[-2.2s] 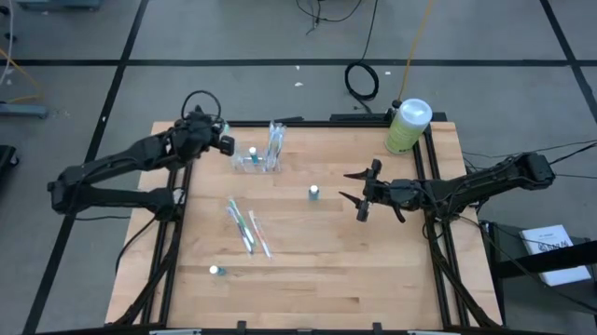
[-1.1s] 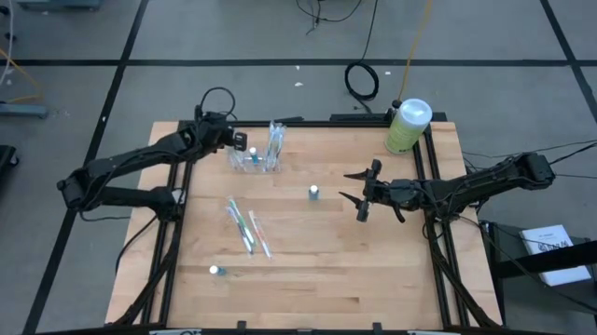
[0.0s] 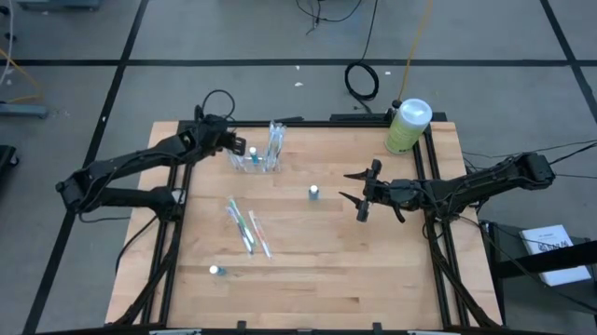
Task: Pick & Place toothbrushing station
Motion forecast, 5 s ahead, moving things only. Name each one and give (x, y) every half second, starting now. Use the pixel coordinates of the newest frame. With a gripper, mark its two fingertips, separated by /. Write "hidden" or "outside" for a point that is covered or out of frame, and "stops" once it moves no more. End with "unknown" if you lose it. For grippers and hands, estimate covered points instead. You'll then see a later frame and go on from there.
robot's left gripper: (229, 132)/(235, 134) (224, 126)/(233, 130) (227, 123)/(236, 129) (233, 132)/(239, 143) (227, 152)/(228, 169) (218, 154)/(219, 172) (216, 143)/(219, 157) (231, 157)/(232, 172) (243, 157)/(244, 172) (235, 156)/(237, 171) (251, 181)/(250, 194)
robot's right gripper: (339, 192)/(344, 176) (339, 192)/(344, 176) (339, 192)/(344, 176) (339, 191)/(344, 176) (339, 174)/(346, 161) (346, 145)/(356, 133) (349, 137)/(360, 126) (355, 127)/(367, 118) (349, 137)/(358, 125) (343, 148)/(349, 135) (340, 161)/(343, 146)

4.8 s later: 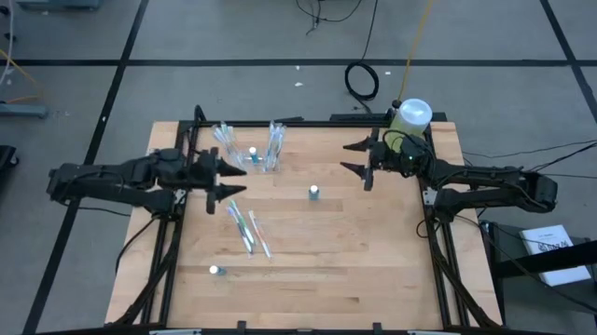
robot's left gripper: (247, 174)/(247, 187) (243, 183)/(241, 196) (237, 175)/(236, 189) (234, 205)/(238, 215) (229, 211)/(240, 215) (229, 214)/(241, 216) (228, 227)/(240, 227) (223, 223)/(236, 224) (214, 212)/(227, 210) stops

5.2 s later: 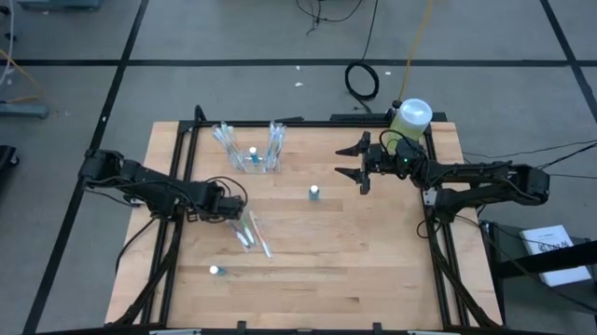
blue wrapped toothbrush: (235, 227) hidden hidden hidden (250, 149) (231, 140) (227, 139) (225, 140) (226, 142) stops
robot's left gripper: (213, 213)/(223, 212) (216, 211)/(220, 211) (225, 196)/(228, 197) (245, 143)/(247, 144) (256, 141)/(257, 142) (234, 129)/(235, 130) (229, 129)/(230, 130) (224, 133)/(225, 133) (226, 137)/(228, 138) (228, 142)/(229, 143) (227, 145)/(229, 146)

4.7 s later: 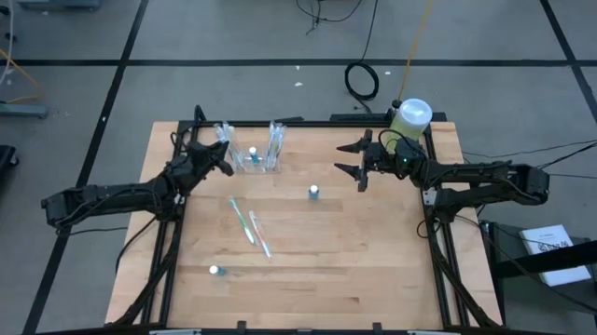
green wrapped toothbrush: (243, 221) (243, 221) (243, 221) (243, 221) (243, 221) (243, 221) (243, 221) (243, 221) (243, 221) (243, 221) (226, 223)
robot's left gripper: (228, 142)/(229, 143) (226, 144)/(227, 145) (222, 139)/(229, 142) (227, 132)/(237, 138) (233, 143)/(242, 152) (239, 202)/(245, 210) (230, 207)/(241, 210) (228, 204)/(239, 204) (223, 203)/(235, 203) (223, 206)/(235, 206) (227, 203)/(228, 203)

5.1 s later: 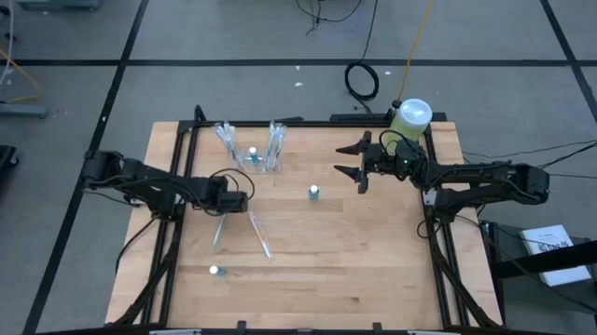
green wrapped toothbrush: (222, 223) (245, 187) (238, 155) (231, 140) (227, 138) (227, 143) (229, 145) stops
robot's left gripper: (228, 201)/(228, 201) (252, 172)/(252, 172) (233, 130)/(233, 130) (232, 126)/(232, 126) (228, 128)/(228, 128) (225, 135)/(226, 135) (227, 139)/(227, 139) (229, 140)/(231, 141) (228, 139)/(234, 142) (225, 139)/(234, 144) (230, 145)/(240, 154)

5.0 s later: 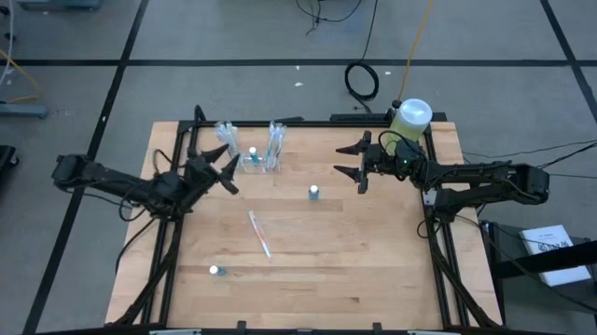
robot's left gripper: (230, 145)/(240, 154) (265, 192)/(271, 205) (256, 210)/(267, 215) (255, 224)/(267, 225) (250, 229)/(262, 229) (250, 232)/(259, 233) (258, 224)/(258, 224) (254, 230)/(254, 230) (250, 233)/(256, 236) (252, 213)/(262, 217) (253, 215)/(262, 218)

